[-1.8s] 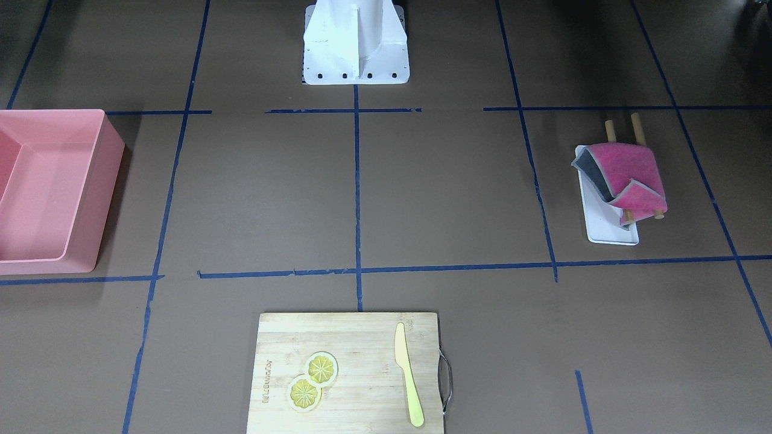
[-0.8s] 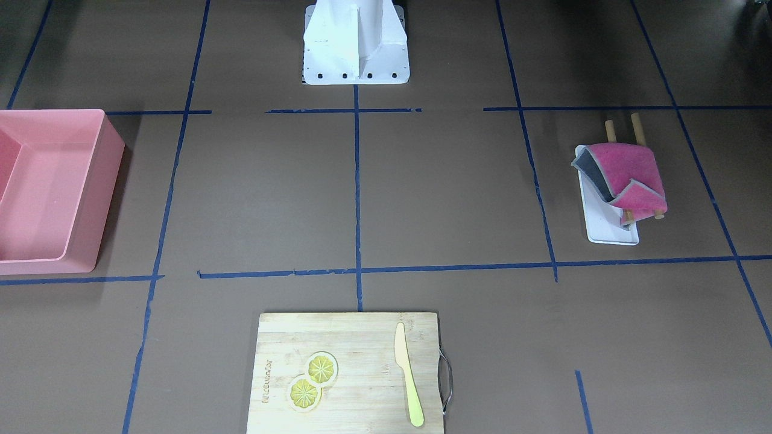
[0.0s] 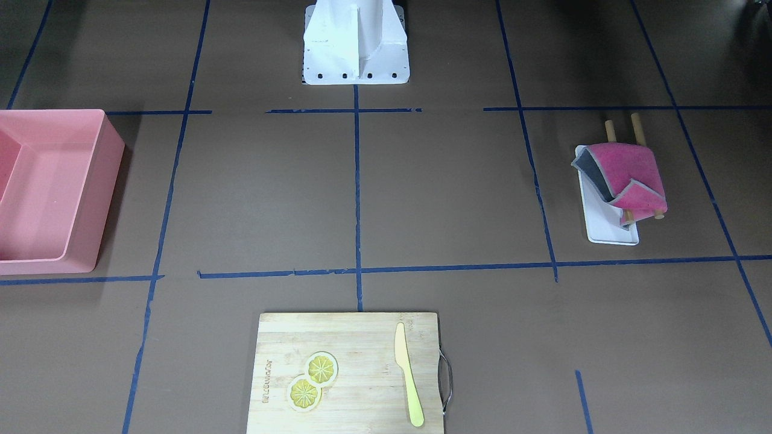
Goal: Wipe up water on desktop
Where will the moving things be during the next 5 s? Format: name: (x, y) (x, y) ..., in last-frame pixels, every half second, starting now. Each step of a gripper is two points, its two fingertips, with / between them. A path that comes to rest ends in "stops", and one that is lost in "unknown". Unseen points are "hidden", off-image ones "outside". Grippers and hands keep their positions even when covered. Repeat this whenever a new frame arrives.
pink cloth: (624, 180) (624, 180) (624, 180) (624, 180) (624, 180) (624, 180) (625, 180) (636, 176) (650, 172) (664, 168) (660, 166)
robot's left gripper: outside outside (759, 173)/(723, 170) (691, 178)/(658, 174) (672, 179)/(641, 176) (664, 180)/(641, 178) (654, 180)/(647, 180) (651, 179)/(650, 179) (662, 171)/(661, 171) (688, 161)/(687, 161) (697, 156)/(696, 156)

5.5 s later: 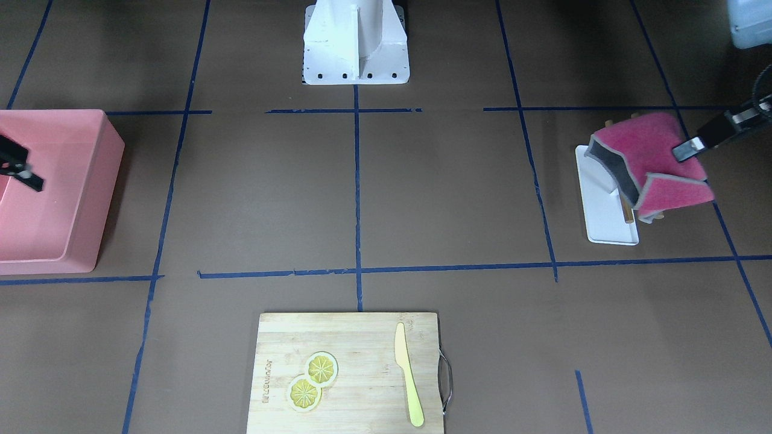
pink cloth: (651, 164) (588, 189) (526, 192) (465, 180) (405, 169) (386, 158) (376, 148) (367, 139) stops
robot's left gripper: (676, 157)/(675, 157) (613, 179)/(612, 179) (527, 196)/(526, 197) (455, 192)/(454, 193) (405, 166)/(404, 166) (380, 146)/(380, 147) (369, 130)/(369, 131) stops
robot's right gripper: (40, 187)/outside (194, 161)/(144, 190) (310, 121)/(264, 153) (365, 97)/(324, 130) (373, 95)/(333, 128) (374, 100)/(334, 131) (376, 100)/(336, 131) (375, 99)/(336, 130) (374, 104)/(345, 128) (363, 117)/(362, 118) (364, 115)/(363, 116)

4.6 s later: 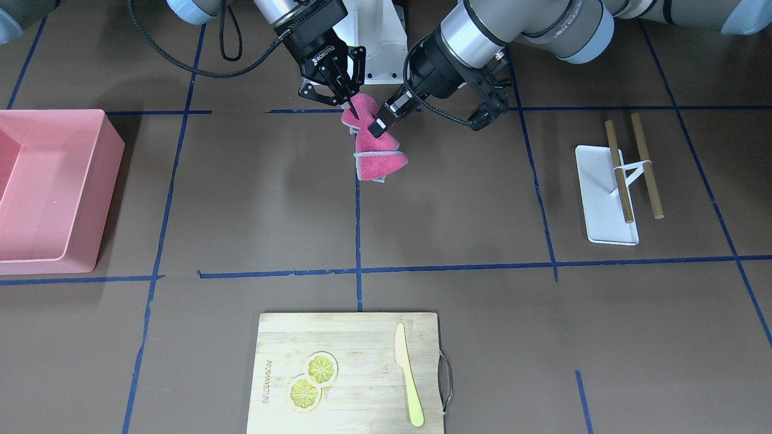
pink cloth: (374, 140) (369, 141) (365, 141) (360, 142) (327, 126) (314, 130) (307, 138) (300, 146) (280, 163) (255, 185) (219, 213)
robot's left gripper: (373, 134)/(372, 134) (378, 129)/(370, 135) (390, 119)/(365, 137) (398, 123)/(372, 141) (453, 124)/(421, 138) (522, 107)/(479, 113) (596, 121)/(548, 124) (674, 131)/(621, 131) (700, 134)/(646, 135) stops
robot's right gripper: (363, 117)/(362, 118) (364, 115)/(363, 116) (364, 115)/(363, 116) (362, 115)/(361, 116) (334, 99)/(333, 99) (287, 85)/(286, 85) (266, 85)/(265, 85) (289, 115)/(288, 115) (278, 146)/(277, 146) (239, 189)/(238, 188) (181, 232)/(180, 231)

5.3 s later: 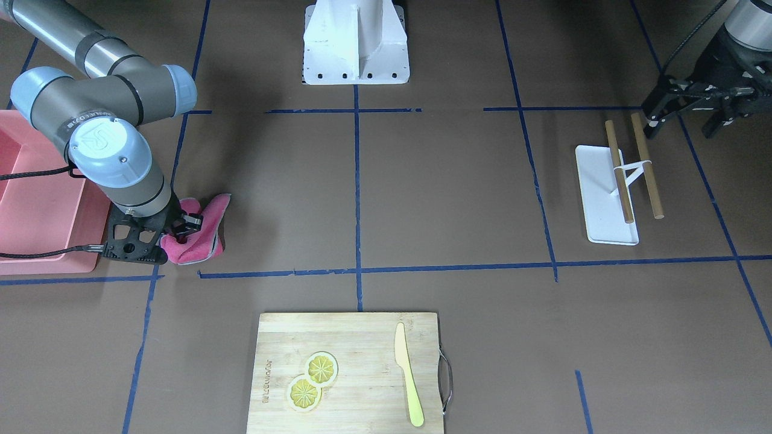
pink cloth: (195, 231) (218, 213) (254, 181) (281, 159) (263, 189) (246, 219) (225, 242) (185, 217) (94, 197) (8, 180) (30, 213)
robot's left gripper: (702, 135)/(648, 136) (703, 137)/(649, 139) (705, 139)/(651, 141) (708, 139)/(653, 141) (709, 139)/(654, 141) (709, 138)/(654, 140) (709, 138)/(655, 140) (709, 138)/(655, 140) (723, 137)/(668, 138) outside/(746, 139) outside
robot's right gripper: (176, 236)/(175, 235) (224, 204)/(223, 204) (273, 157)/(272, 157) (300, 136)/(299, 136) (278, 194)/(277, 194) (242, 237)/(241, 237) (222, 240)/(221, 240) (171, 197)/(170, 197) (20, 157)/(19, 157) outside outside

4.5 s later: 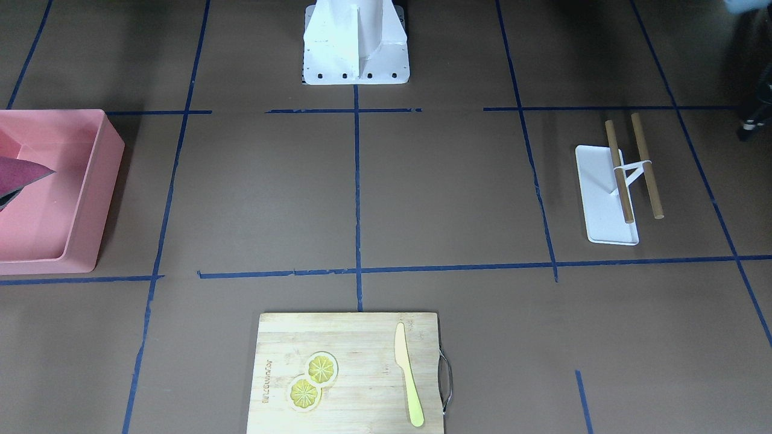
pink cloth: (7, 178) (29, 211) (37, 224) stops
robot's left gripper: outside/(741, 138) outside outside outside stops

